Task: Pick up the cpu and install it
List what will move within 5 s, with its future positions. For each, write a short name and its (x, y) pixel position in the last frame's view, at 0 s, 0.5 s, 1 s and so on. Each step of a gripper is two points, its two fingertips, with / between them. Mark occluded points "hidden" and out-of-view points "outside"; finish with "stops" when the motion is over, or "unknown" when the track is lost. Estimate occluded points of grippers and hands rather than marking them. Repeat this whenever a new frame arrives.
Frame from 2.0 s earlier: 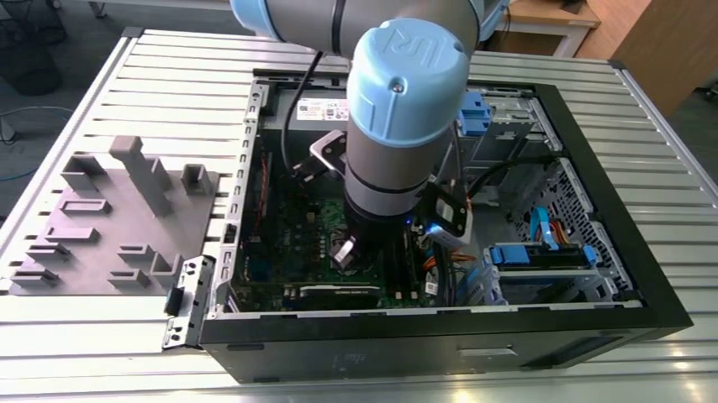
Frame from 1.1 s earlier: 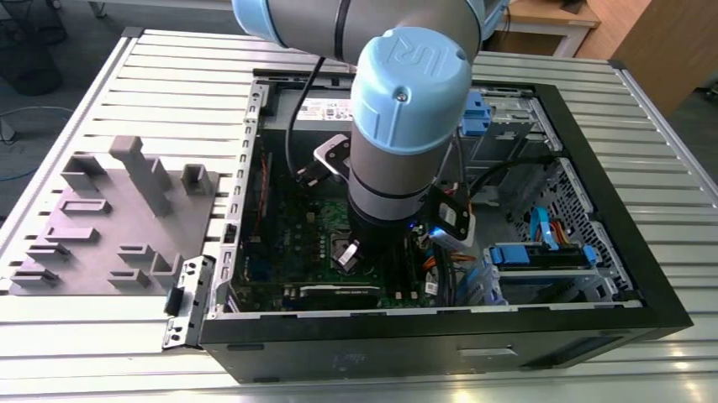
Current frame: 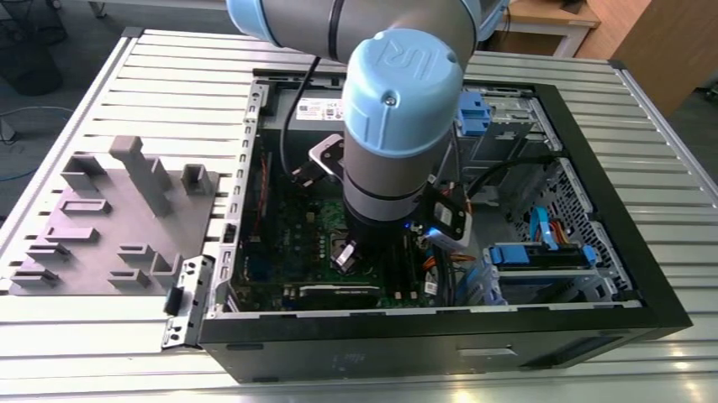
gripper: (375, 262)/(374, 262) (374, 261)/(374, 261) (375, 258)/(374, 258) (376, 254)/(375, 254) (377, 247)/(377, 247) (370, 247)/(369, 247) (369, 247)/(369, 247) (368, 247)/(367, 247) (362, 244)/(362, 244) (361, 238)/(361, 239) (361, 238)/(361, 239)

